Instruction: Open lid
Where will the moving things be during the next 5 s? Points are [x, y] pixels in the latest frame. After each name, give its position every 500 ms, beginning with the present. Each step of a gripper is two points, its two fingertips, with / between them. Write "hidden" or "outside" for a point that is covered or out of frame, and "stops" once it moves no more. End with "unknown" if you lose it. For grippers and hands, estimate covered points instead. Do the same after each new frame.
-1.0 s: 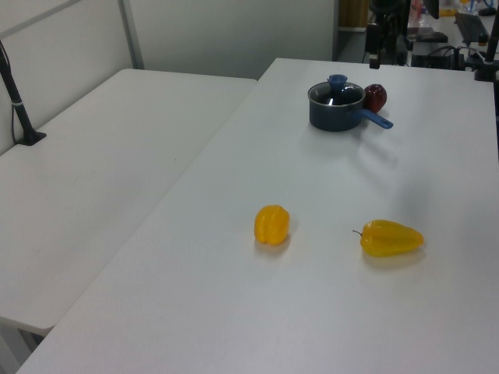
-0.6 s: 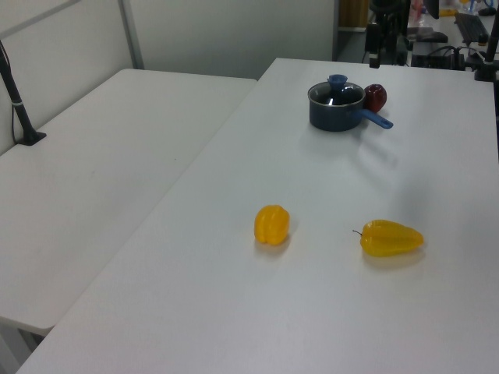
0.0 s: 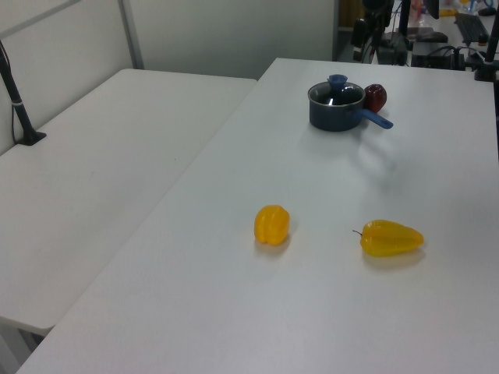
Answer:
glass lid with blue knob: [337, 92] [337, 92] [337, 92] [337, 92] [336, 93] [336, 87] [336, 73] [305, 106] [298, 151] [296, 168] [293, 173]
gripper: [372, 47]/[356, 59] [357, 52]/[340, 64] [346, 61]/[329, 72] [342, 74]/[325, 85] [339, 78]/[327, 85] [340, 76]/[329, 84] [339, 57]/[327, 64] [308, 92]/[294, 99] [299, 135]/[287, 145] [293, 153]/[282, 164] [293, 156]/[282, 166]

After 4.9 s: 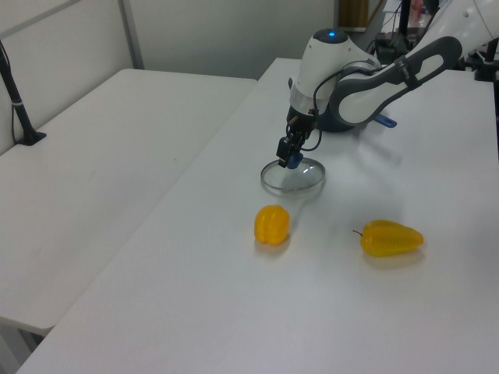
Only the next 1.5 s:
gripper: [293, 155]/[282, 166] [294, 159]/[281, 171] [297, 148]/[281, 163] [330, 101]/[315, 119]

